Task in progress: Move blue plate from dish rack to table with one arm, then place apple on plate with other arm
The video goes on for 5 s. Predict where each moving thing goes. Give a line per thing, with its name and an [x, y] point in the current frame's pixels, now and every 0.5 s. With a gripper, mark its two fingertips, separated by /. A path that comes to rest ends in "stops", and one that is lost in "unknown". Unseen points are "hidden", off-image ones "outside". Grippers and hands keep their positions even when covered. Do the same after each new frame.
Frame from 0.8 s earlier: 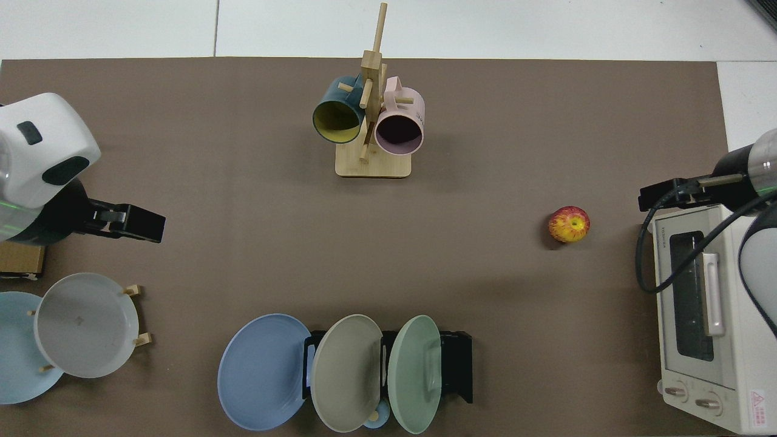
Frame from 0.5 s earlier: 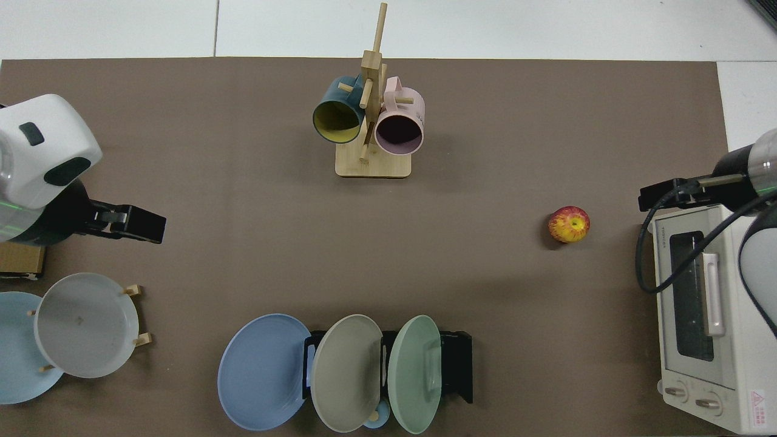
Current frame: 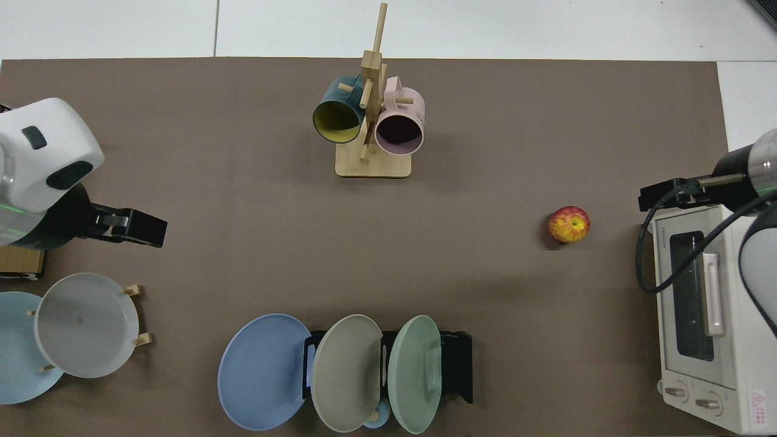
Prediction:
blue plate: [265, 371] [265, 371] [265, 371] [265, 371] [267, 374] [261, 370] [236, 317] [284, 268] [321, 242] [353, 250] [377, 258]
red-yellow apple: [568, 223] [568, 223] [568, 223] [568, 223] [568, 223] [568, 223] [568, 223] [568, 223] [568, 223] [574, 213] [582, 195]
robot's left gripper: [159, 239]/[88, 232] [178, 272]/[111, 264] [224, 322]/[168, 314] [251, 352]/[201, 344] [248, 374]/[230, 370] [236, 370]/[229, 368] [204, 316]/[196, 314] [261, 260]/[256, 260] [285, 249]/[281, 251] [328, 253]/[323, 253] [342, 260]/[330, 261]
robot's right gripper: [707, 200]/[645, 205] [707, 200]/[645, 205] [707, 200]/[645, 205] [707, 200]/[645, 205] [667, 198]/[609, 206] [629, 190]/[578, 197] [600, 205]/[555, 211] [589, 211]/[547, 216] [587, 221]/[545, 226] [587, 215]/[553, 219] [599, 194]/[562, 199]

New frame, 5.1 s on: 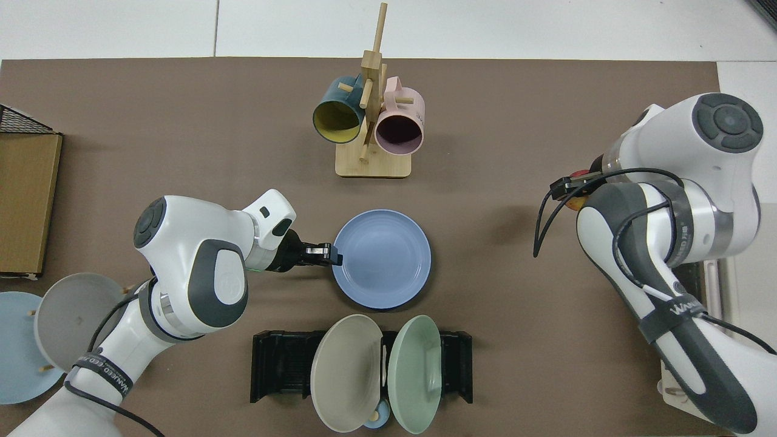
red-yellow apple: [584, 191] [580, 187] [532, 199] [479, 210] hidden hidden hidden hidden [370, 256] stops
robot's left gripper: [342, 260]/[330, 261] [318, 256]/[303, 256] [233, 245]/[212, 241] [191, 227]/[142, 218] [193, 226]/[128, 212] [184, 222]/[118, 211] [173, 220]/[105, 212] [166, 222]/[97, 218] [141, 219]/[71, 218] stops
robot's right gripper: [599, 190]/[561, 195] [594, 186]/[556, 192] [559, 195]/[520, 201] [494, 209]/[453, 213] [440, 225]/[400, 225] [403, 238]/[365, 237] [397, 241]/[361, 240] [393, 254]/[358, 253] [397, 253]/[352, 251] [452, 203]/[402, 203] [543, 157]/[491, 165]

